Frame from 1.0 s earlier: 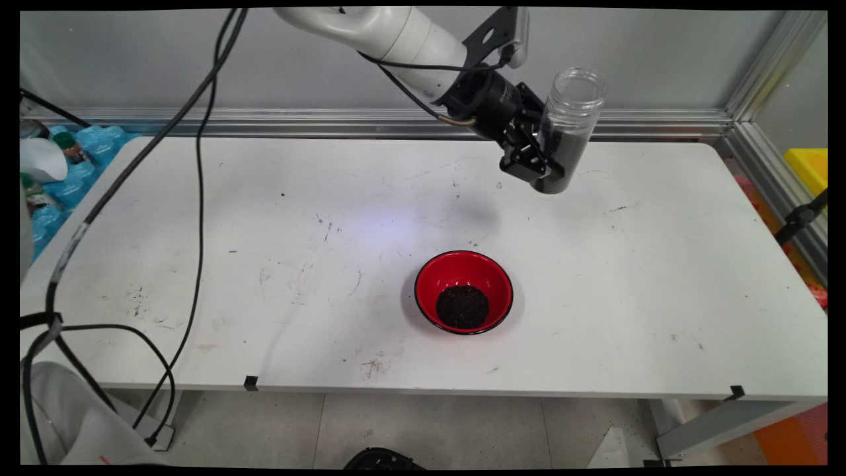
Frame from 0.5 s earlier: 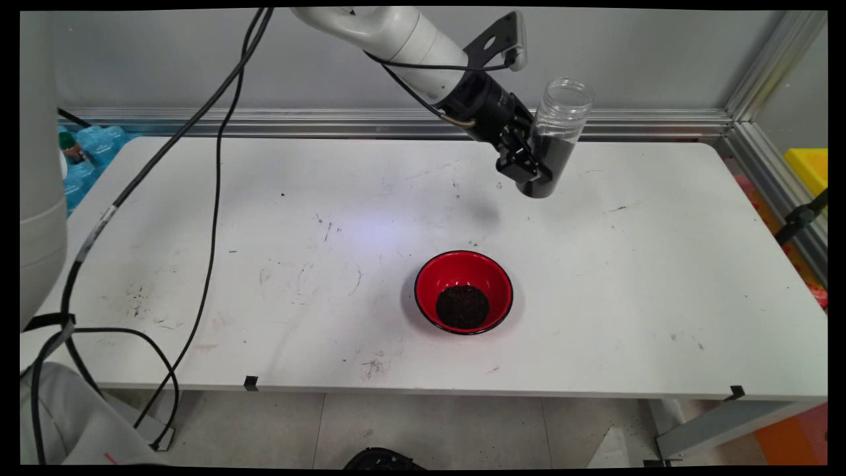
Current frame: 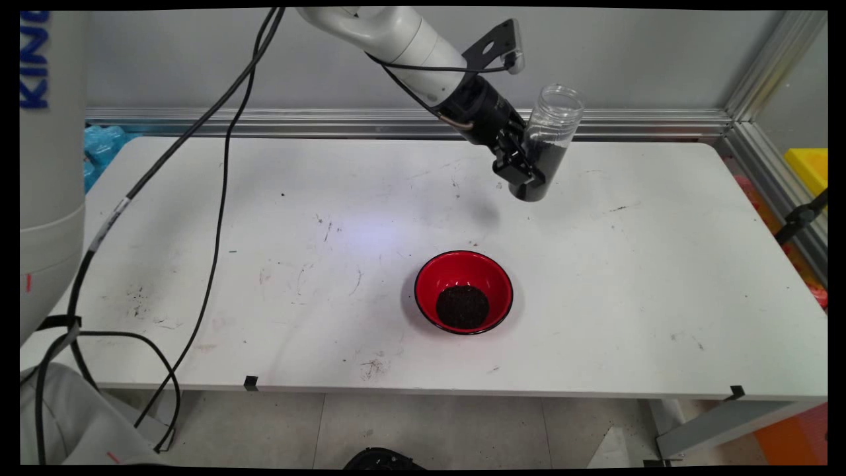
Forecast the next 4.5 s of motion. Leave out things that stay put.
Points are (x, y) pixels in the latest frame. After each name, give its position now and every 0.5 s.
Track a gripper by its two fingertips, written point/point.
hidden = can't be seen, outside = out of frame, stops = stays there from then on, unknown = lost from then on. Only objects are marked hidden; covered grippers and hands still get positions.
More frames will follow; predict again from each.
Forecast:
clear jar with dark grains: (546, 143) (538, 148) (529, 153) (519, 157) (505, 157) (494, 165) (487, 173) (481, 181) (476, 189) (474, 196)
robot gripper: (539, 181)/(549, 152) (532, 185)/(542, 156) (524, 192)/(533, 163) (513, 194)/(523, 165) (501, 193)/(510, 165) (492, 199)/(499, 172) (486, 206)/(492, 179) (481, 213)/(486, 186) (478, 220)/(483, 193) (475, 227)/(480, 201)

